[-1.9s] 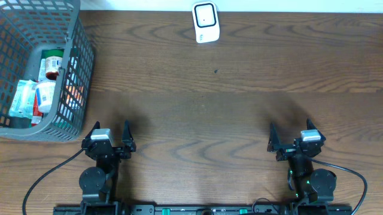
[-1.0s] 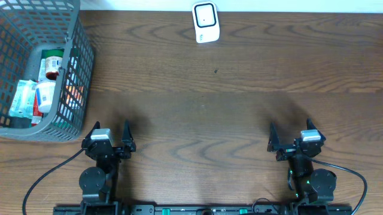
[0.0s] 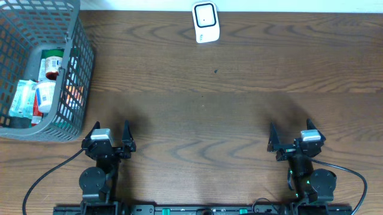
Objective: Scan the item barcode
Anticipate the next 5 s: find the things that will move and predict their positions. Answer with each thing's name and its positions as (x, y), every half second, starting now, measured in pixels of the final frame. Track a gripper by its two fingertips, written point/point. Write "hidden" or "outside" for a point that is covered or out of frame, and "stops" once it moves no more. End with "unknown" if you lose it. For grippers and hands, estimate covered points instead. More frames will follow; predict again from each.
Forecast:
white tub with blue label: (47, 96) (47, 96) (47, 96) (47, 96) (47, 96) (47, 96) (47, 96) (47, 96) (47, 96) (47, 96) (37, 83)
robot's left gripper: (99, 123)/(126, 121) (99, 123)/(126, 121) (101, 123)/(127, 121) (103, 124)/(130, 124) (87, 91)/(120, 91) (44, 32)/(82, 26) outside/(8, 39) (11, 85)/(41, 70) (33, 94)/(61, 83) (40, 108)/(65, 96) (30, 94)/(52, 82)

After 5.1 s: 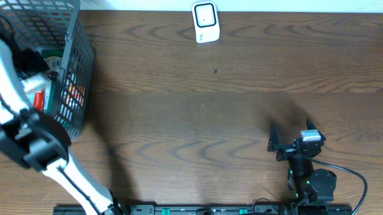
white tub with blue label: (34, 80) (22, 48) (97, 46) (144, 75) (191, 104) (210, 116) (211, 116) (212, 116) (214, 117) (217, 117) (219, 118)
robot's left gripper: (20, 85)/(43, 73) (1, 45)/(34, 28) (154, 74)/(181, 75) (197, 109)/(218, 114) (197, 114)/(219, 120) (195, 113)/(220, 121) (195, 113)/(220, 120) (191, 92)/(219, 98) (16, 28)/(54, 8) outside (5, 59)/(34, 47)

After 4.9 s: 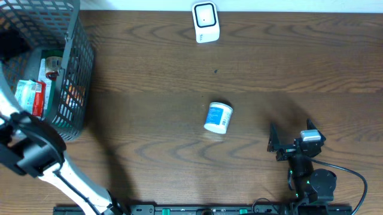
jar with green lid: (53, 64) (53, 64) (51, 60) (34, 44) (62, 33) (167, 57) (237, 96) (256, 105) (254, 115) (259, 129) (258, 129)
robot's left gripper: outside/(25, 45) (42, 65)/(67, 58) (48, 67)/(66, 63) (10, 34)/(33, 27) (50, 30)/(74, 21) (179, 53)/(201, 56) (243, 91)/(262, 100) (251, 95)/(270, 105) (248, 106)/(266, 116) (251, 118)/(268, 130) (246, 112)/(268, 126)
robot's right gripper: (273, 124)/(305, 120) (273, 124)/(305, 120) (273, 124)/(305, 120) (273, 124)/(305, 120) (273, 124)/(305, 120) (282, 119)/(316, 119) (335, 106)/(371, 122) (369, 65)/outside outside (382, 54)/outside (382, 54)/outside

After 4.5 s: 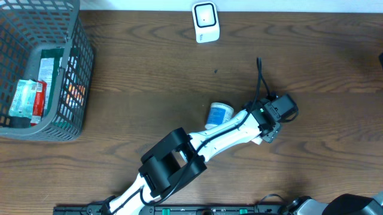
small orange tissue pack: (74, 96) hidden hidden hidden (74, 96) (74, 96) (74, 96) (74, 96) (84, 96) (82, 97) (80, 95)
red sachet: (38, 103) (38, 103) (38, 103) (38, 103) (38, 103) (38, 103) (38, 103) (38, 103) (49, 103) stops
flat green and white packet: (53, 87) (53, 87) (53, 87) (53, 87) (53, 87) (53, 87) (53, 87) (53, 87) (63, 87) stops
grey plastic basket: (39, 69) (39, 69) (39, 69) (39, 69) (39, 69) (39, 69) (39, 69) (39, 69) (47, 69) stops
robot's left gripper: (251, 118)/(268, 130) (246, 112)/(268, 126) (231, 86)/(260, 100) (108, 49)/(138, 45) outside/(26, 32) outside/(20, 62) (19, 97)/(45, 81) (43, 95)/(64, 78) (60, 89)/(86, 77) (65, 100)/(86, 90) (65, 93)/(66, 92)
robot's right gripper: (382, 54)/outside (382, 54)/outside (367, 72)/(381, 94) (304, 107)/(317, 119) (280, 121)/(301, 136) (275, 131)/(296, 146) (270, 139)/(291, 153) stops

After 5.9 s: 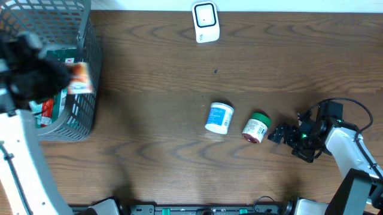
small orange tissue pack: (80, 78) (148, 102) (168, 113) (171, 116) stops
pale teal wipes pack: (33, 99) (33, 99) (33, 99) hidden hidden (33, 99) (33, 99) (34, 99) (38, 100) (41, 100) (41, 100)
red sachet: (47, 104) (47, 104) (47, 104) hidden hidden (47, 104) (47, 104) (48, 104) (55, 105) (61, 105) (62, 105)
robot's left gripper: (74, 73)/(75, 72) (151, 93)/(152, 93) (163, 109)/(178, 108) (136, 76)/(162, 74) (8, 68)/(44, 49) (11, 89)/(41, 73) (32, 100)/(61, 92) (46, 103)/(58, 99) (43, 103)/(68, 94) (41, 100)/(66, 91) (20, 89)/(50, 80)

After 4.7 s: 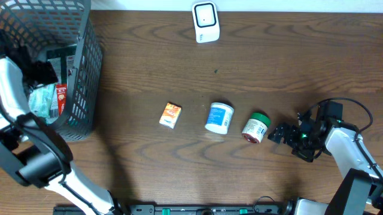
pale teal wipes pack: (41, 100) (44, 100) (50, 99) (52, 99) (53, 99) (54, 98) (56, 97) (71, 89) (62, 75) (27, 56) (56, 67)
red sachet: (62, 105) (63, 107) (67, 112) (68, 112) (69, 112) (69, 113) (71, 113) (80, 103) (82, 94) (86, 90) (87, 91)
flat green and white packet: (65, 85) (66, 86) (70, 88) (71, 88) (72, 89) (73, 90) (74, 90) (82, 84) (80, 78) stops
robot's left gripper: (26, 90)/(54, 80) (30, 97)/(59, 90) (44, 106)/(69, 96) (43, 105)/(68, 95) (46, 112)/(72, 103) (54, 116)/(76, 106) (57, 114)/(77, 105) (77, 102)/(81, 100) (67, 85)/(68, 84) (35, 67)/(36, 66) (37, 39)/(38, 39)

